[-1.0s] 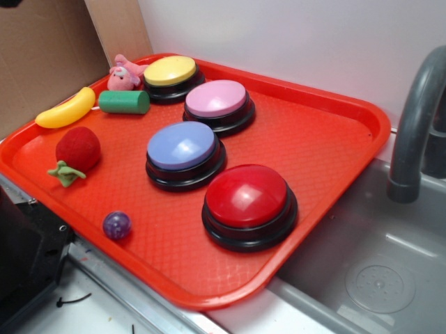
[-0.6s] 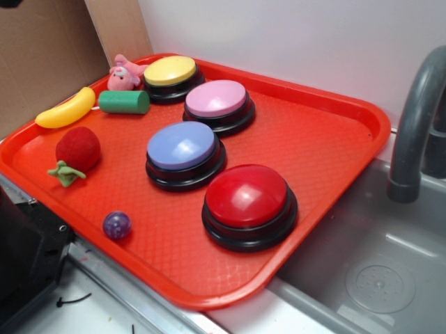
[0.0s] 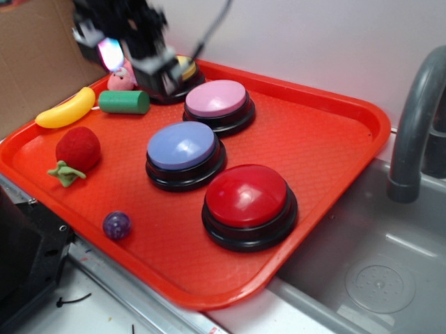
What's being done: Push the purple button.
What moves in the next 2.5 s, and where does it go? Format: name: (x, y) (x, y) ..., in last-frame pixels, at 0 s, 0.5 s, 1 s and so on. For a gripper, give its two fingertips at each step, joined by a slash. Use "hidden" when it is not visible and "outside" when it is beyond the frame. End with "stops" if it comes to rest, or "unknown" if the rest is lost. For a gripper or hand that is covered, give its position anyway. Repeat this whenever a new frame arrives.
robot's right gripper: (120, 69)/(165, 88) (156, 134)/(196, 152) (169, 130)/(208, 149) (118, 69)/(158, 85) (102, 47)/(143, 59) (91, 20)/(135, 31)

